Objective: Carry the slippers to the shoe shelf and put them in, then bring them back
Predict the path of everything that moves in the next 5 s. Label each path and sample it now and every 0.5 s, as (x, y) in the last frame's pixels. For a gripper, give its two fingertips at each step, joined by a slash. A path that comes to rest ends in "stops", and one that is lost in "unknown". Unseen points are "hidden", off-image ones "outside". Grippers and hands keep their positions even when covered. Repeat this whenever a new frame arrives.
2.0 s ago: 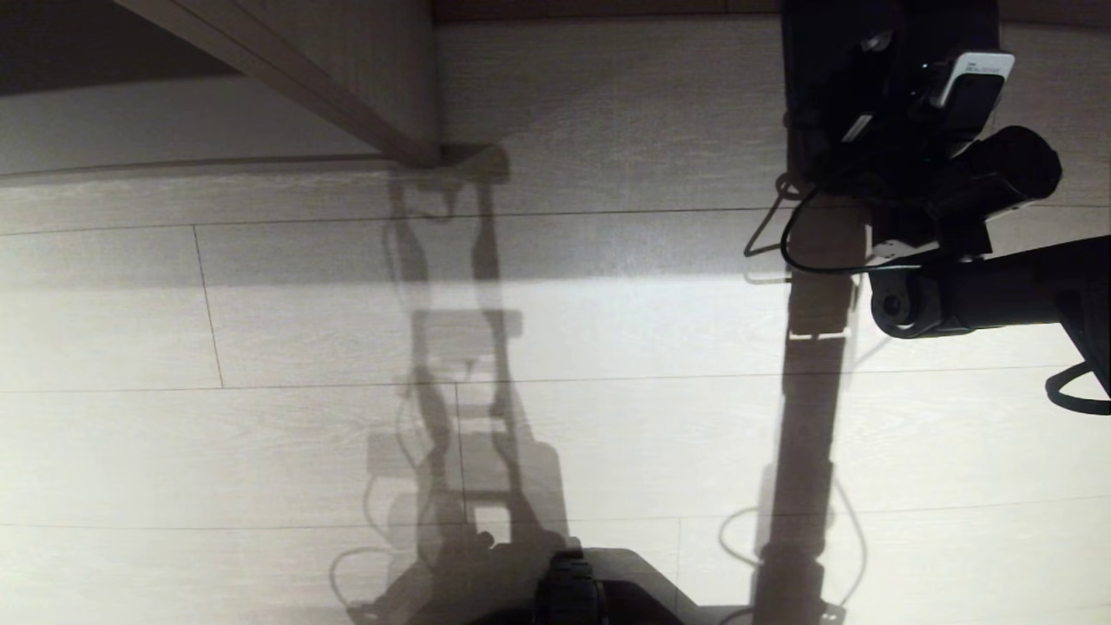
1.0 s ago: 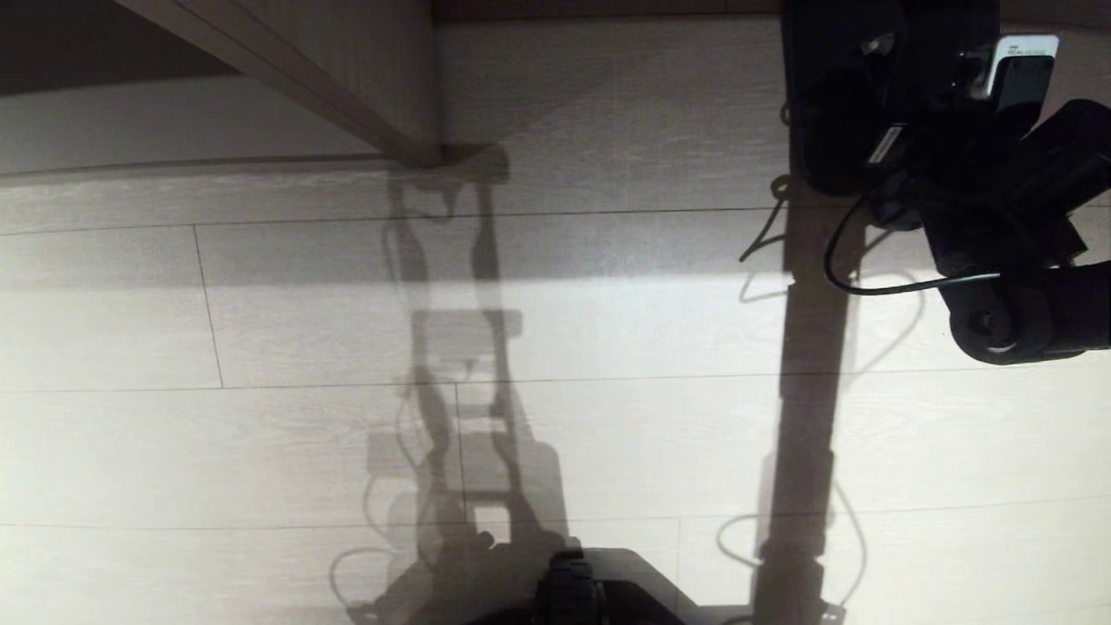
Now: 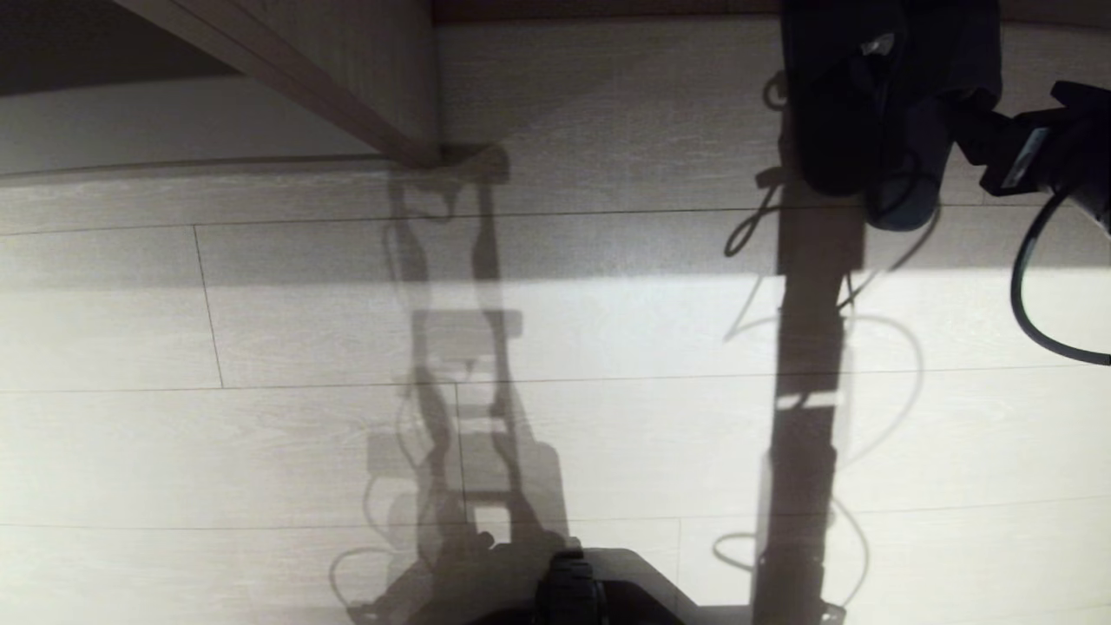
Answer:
robot's right gripper: (949, 113)/(1061, 101) outside outside outside outside outside stops

